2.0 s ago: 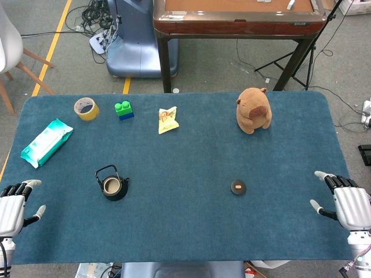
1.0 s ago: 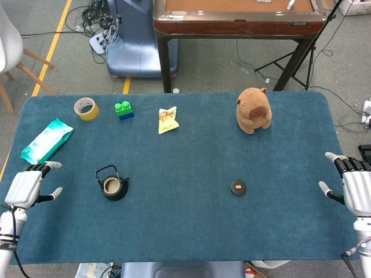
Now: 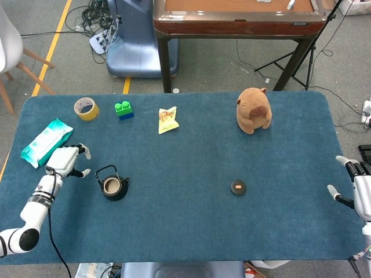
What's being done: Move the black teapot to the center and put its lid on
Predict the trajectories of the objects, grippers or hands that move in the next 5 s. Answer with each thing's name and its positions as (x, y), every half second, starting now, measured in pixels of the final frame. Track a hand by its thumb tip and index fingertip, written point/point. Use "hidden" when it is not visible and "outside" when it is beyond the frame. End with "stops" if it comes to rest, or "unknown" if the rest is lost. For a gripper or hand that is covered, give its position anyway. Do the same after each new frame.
black teapot: (114, 185) (114, 185) (114, 185) (113, 185) (114, 185) (114, 185) (114, 173) (129, 174) (149, 175) (161, 172) (170, 175)
left robot hand: (89, 170)/(89, 158) (97, 172)/(96, 160) (100, 173)/(99, 161) (101, 172)/(98, 165) (103, 171)/(100, 167) (104, 172)/(101, 168) (110, 170)/(107, 164) (122, 166)/(120, 160) (142, 165)/(140, 160) (159, 166)/(158, 161) (172, 168)/(171, 163)
right robot hand: (329, 186)/(337, 157) (332, 189)/(341, 160) (334, 190)/(344, 162) (337, 191)/(348, 162) (340, 191)/(352, 163) (339, 190)/(350, 162) (335, 189)/(345, 161) (333, 191)/(343, 162) (333, 193)/(343, 164) (337, 194)/(347, 166) (341, 198)/(352, 169)

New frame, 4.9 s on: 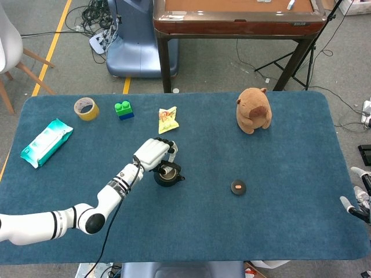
black teapot: (168, 174) (179, 176) stops
left robot hand: (170, 168)/(170, 163) (178, 169)/(176, 163) (180, 169)/(180, 164) (181, 169)/(182, 159) (178, 170)/(184, 143) (162, 160)/(165, 130) (127, 157)/(127, 123) (85, 167)/(82, 132) (65, 181)/(59, 146) (60, 186)/(52, 150) (59, 187)/(51, 152)
right robot hand: (341, 197)/(352, 169) (342, 199)/(354, 170) (344, 200)/(355, 171) (344, 200)/(355, 171) (342, 199)/(353, 169) (336, 197)/(346, 167) (321, 194)/(326, 167) (289, 193)/(287, 168) (260, 196)/(251, 174) (250, 197)/(240, 178) (247, 195)/(237, 177)

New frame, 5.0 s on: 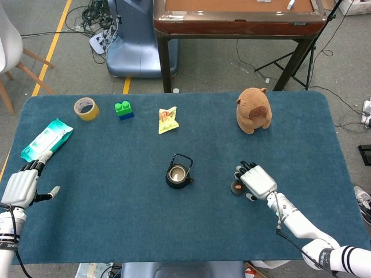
round black teapot lid: (238, 187) (238, 187) (238, 187) (238, 187) (237, 186) (233, 183) (219, 173) (201, 166) (184, 167) (177, 169) (177, 172)
left robot hand: (59, 187)/(51, 152) (59, 188)/(51, 153) (58, 189)/(50, 155) (58, 190)/(51, 156) (58, 191)/(51, 156) (58, 190)/(51, 156) (59, 190)/(52, 156) (61, 191)/(55, 156) stops
right robot hand: (247, 195)/(237, 177) (245, 196)/(234, 178) (243, 196)/(232, 178) (243, 196)/(230, 178) (241, 194)/(230, 178) (237, 191)/(227, 175) (224, 180)/(212, 164) (206, 174)/(192, 158) (189, 175)/(175, 159) (182, 177)/(167, 162) (180, 179)/(165, 165)

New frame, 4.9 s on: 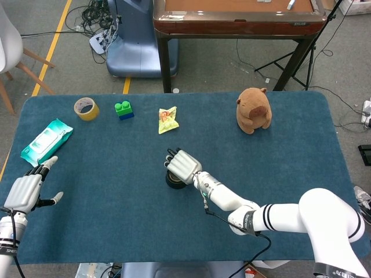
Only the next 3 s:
left robot hand: (62, 193)/(57, 157) (62, 193)/(57, 158) (60, 193)/(54, 158) (57, 189)/(49, 154) (51, 186)/(41, 151) (47, 192)/(37, 157) (46, 198)/(37, 163)
right robot hand: (180, 179)/(166, 165) (180, 180)/(163, 164) (179, 177)/(160, 157) (208, 164)/(191, 140) (263, 166)/(254, 137) (304, 183)/(300, 152) (310, 192)/(308, 161)

